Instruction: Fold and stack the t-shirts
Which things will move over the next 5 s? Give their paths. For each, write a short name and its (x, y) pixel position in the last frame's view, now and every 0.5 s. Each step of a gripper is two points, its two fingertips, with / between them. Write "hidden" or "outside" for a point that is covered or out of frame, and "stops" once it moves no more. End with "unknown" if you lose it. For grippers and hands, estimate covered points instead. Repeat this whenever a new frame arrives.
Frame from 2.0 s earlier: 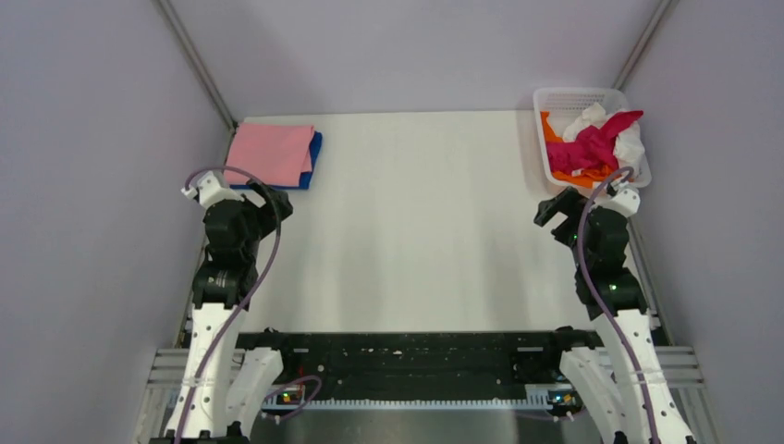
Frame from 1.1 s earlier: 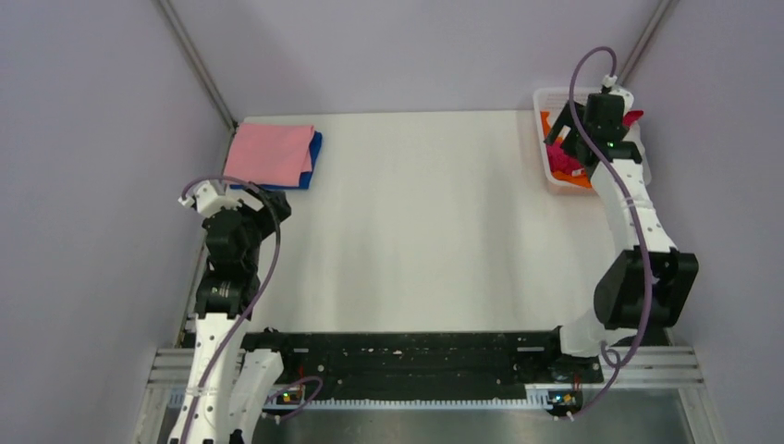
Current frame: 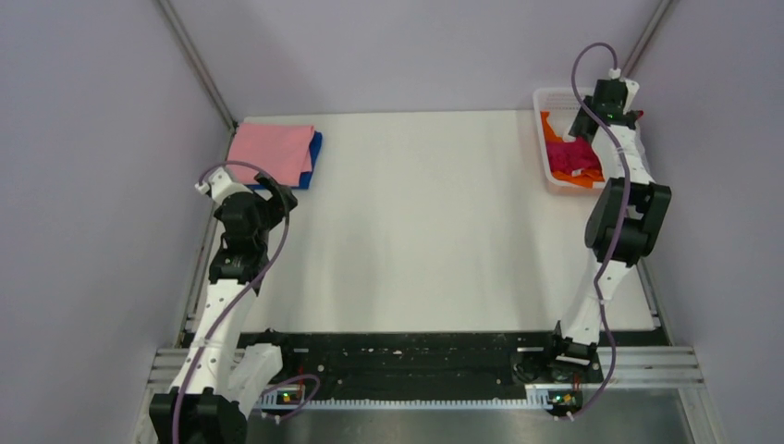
magenta t-shirt: (590, 146) (590, 146) (588, 145) (618, 89) (542, 84) (450, 134) (417, 221) (425, 220) (425, 220) (425, 220) (418, 218)
robot's left gripper: (260, 210)/(287, 188) (259, 211)/(285, 188) (255, 211)/(282, 188) (250, 212)/(278, 190) (258, 213)/(285, 193) (279, 212)/(304, 193) (298, 217)/(321, 199) (321, 229)/(345, 212) (336, 229)/(354, 219) (353, 223)/(353, 223) (306, 168)/(306, 168)
robot's right gripper: (583, 135)/(611, 145) (593, 147)/(608, 151) (610, 125)/(611, 125) outside outside (421, 41)/(422, 40) (477, 187)/(496, 193) (495, 180)/(530, 189) (472, 191)/(500, 193) (485, 196)/(486, 196) (522, 149)/(522, 149)

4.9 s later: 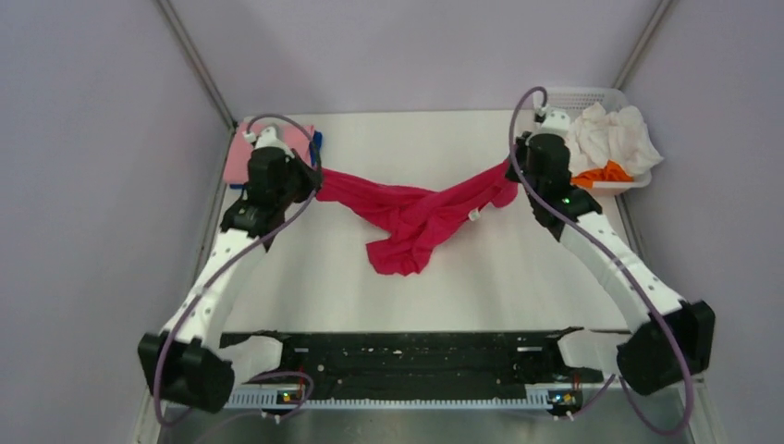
magenta t-shirt: (416, 217) (430, 224) (441, 229) (447, 222) stops
robot's left gripper: (321, 176)/(321, 176) (219, 173)/(219, 173) (266, 183)/(266, 183) (275, 219)/(302, 198) (287, 253)/(313, 231) (296, 262)/(315, 247) (299, 256)/(315, 242) (304, 251)/(315, 243) (310, 243)/(311, 243) stops
robot's right gripper: (512, 156)/(513, 156) (598, 122)/(598, 122) (560, 111)/(560, 111) (493, 131)/(527, 129) (483, 173)/(520, 179) (488, 225)/(522, 235) (493, 239)/(528, 249) (494, 240)/(529, 250) (495, 244)/(530, 253) (466, 276)/(502, 275) (469, 301)/(492, 300)

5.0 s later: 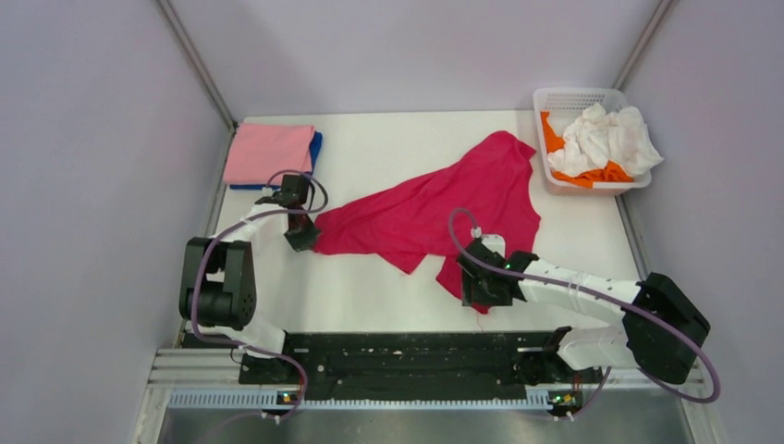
magenta t-shirt: (448, 221) (448, 221) (438, 206) (411, 183) (408, 241) (410, 253) (413, 248) (413, 237) stops
robot's left gripper: (312, 247)/(312, 247) (311, 246)/(311, 246) (299, 196)/(299, 196) (227, 144)/(227, 144) (179, 149)/(179, 149) (271, 156)/(271, 156) (312, 165)/(312, 165) (312, 148)/(334, 131) (324, 166)/(352, 151) (330, 208)/(358, 194) (325, 208)/(353, 194)
robot's right gripper: (469, 300)/(492, 300) (479, 300)/(484, 300) (488, 225)/(489, 225) (565, 126)/(566, 126) (618, 119)/(619, 118) (533, 114)/(534, 114) (497, 146)/(497, 146) (468, 131)/(496, 133) (453, 153)/(483, 158) (439, 162)/(466, 169) (421, 132)/(442, 142)

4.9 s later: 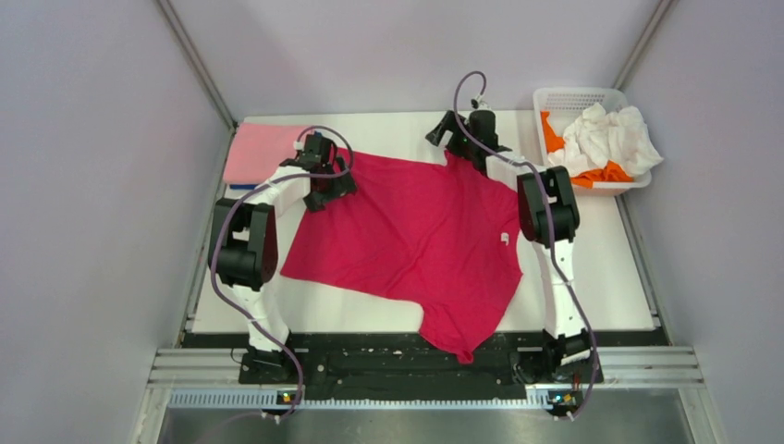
magenta t-shirt: (413, 237) (413, 237) (413, 237) (413, 237) (413, 234) (413, 234) (415, 232) (421, 215) (424, 208) stops
robot's left gripper: (326, 208)/(353, 194) (323, 208)/(351, 194) (323, 208)/(351, 195) (322, 208)/(350, 195) (319, 210)/(347, 197) (321, 198)/(349, 184) (333, 196)/(360, 183) (329, 192)/(355, 178) (331, 188)/(358, 173) (309, 239)/(339, 222) (295, 275)/(325, 257)
robot's right gripper: (425, 138)/(448, 147) (413, 131)/(435, 139) (432, 153)/(459, 160) (433, 158)/(460, 165) (423, 134)/(448, 141) (444, 155)/(474, 160) (460, 193)/(492, 199) (469, 167)/(498, 174) (472, 162)/(502, 168) (458, 245)/(494, 248) (449, 300)/(484, 296)

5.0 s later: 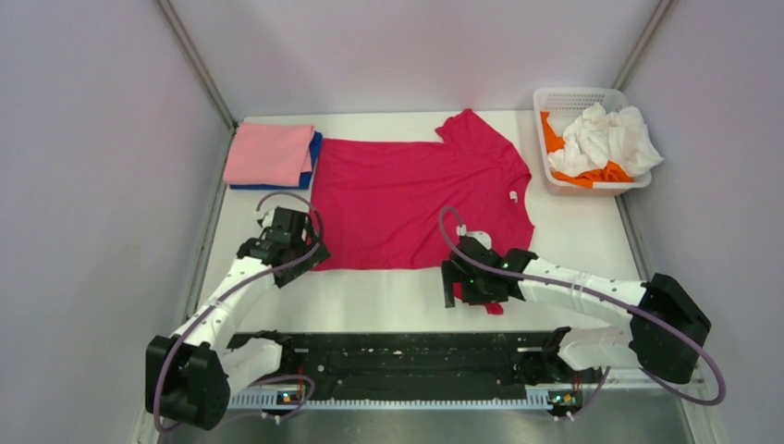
magenta t-shirt: (425, 207) (425, 207) (425, 207) (425, 207) (425, 207) (424, 209) (424, 212) (423, 206) (422, 195) (420, 190) (419, 187)
robot's left gripper: (294, 277)/(324, 258) (293, 282)/(313, 263) (309, 268)/(309, 268) (304, 269)/(304, 269) (303, 269)/(303, 269) (299, 269)/(299, 269) (297, 267)/(297, 267) (302, 258)/(302, 258) (301, 226)/(301, 226) (301, 213)/(301, 213) (295, 205)/(305, 195)
robot's right gripper: (448, 301)/(483, 297) (460, 297)/(497, 293) (468, 304)/(497, 300) (473, 310)/(494, 307) (477, 304)/(496, 301) (479, 307)/(488, 306) (491, 313)/(492, 313) (492, 271)/(493, 271) (505, 226)/(506, 226) (504, 200)/(505, 200) (484, 183)/(488, 180)

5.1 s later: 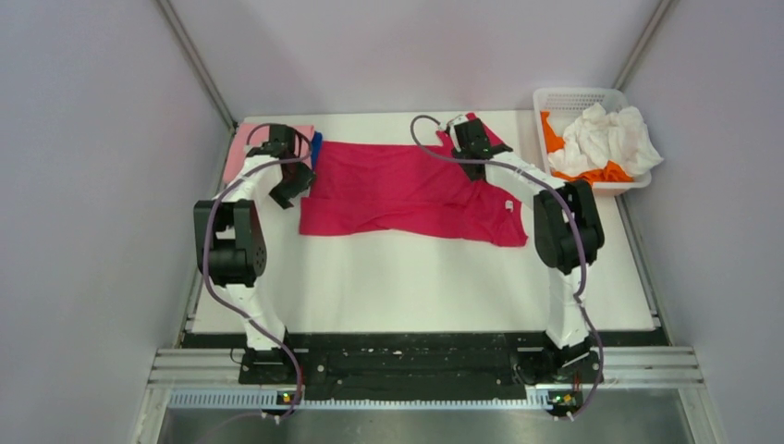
magenta t-shirt: (419, 186) (419, 186) (419, 186) (419, 186) (419, 186) (424, 190) (424, 224) (423, 238) stops
robot's left gripper: (292, 205)/(310, 188) (297, 215)/(323, 194) (309, 221)/(336, 203) (308, 219)/(335, 201) (329, 221)/(356, 205) (328, 225)/(354, 208) (322, 274)/(349, 256) (313, 292)/(341, 272) (309, 271)/(337, 251) (296, 205)/(322, 188) (301, 198)/(320, 186)
robot's right gripper: (478, 171)/(487, 165) (456, 195)/(488, 192) (439, 200)/(469, 202) (427, 156)/(456, 158) (462, 214)/(494, 220) (482, 221)/(512, 235) (487, 250)/(518, 265) (491, 277)/(523, 293) (493, 250)/(527, 264) (477, 172)/(510, 182) (475, 162)/(507, 169)

